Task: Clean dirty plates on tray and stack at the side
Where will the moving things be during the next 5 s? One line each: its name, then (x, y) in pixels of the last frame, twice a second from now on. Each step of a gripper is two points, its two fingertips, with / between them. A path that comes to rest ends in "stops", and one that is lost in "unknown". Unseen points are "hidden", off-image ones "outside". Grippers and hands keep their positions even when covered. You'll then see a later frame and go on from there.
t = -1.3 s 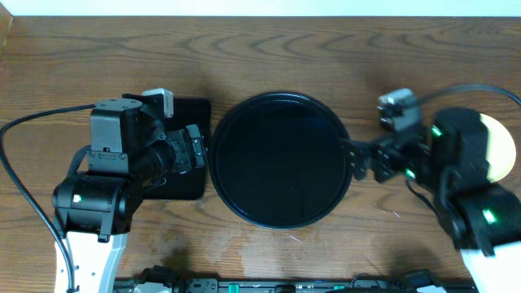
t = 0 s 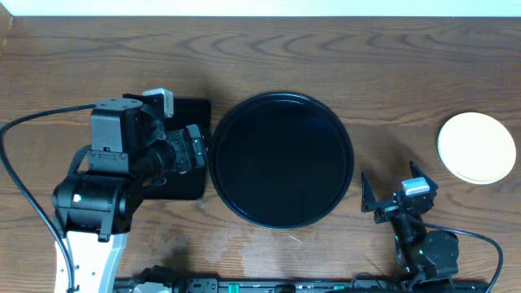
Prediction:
robot's left gripper: (172, 138)/(209, 134) (172, 138)/(209, 134) (172, 138)/(209, 134) (146, 124)/(185, 124) (135, 152)/(174, 151) (146, 163)/(182, 161) (148, 169)/(182, 165) stops

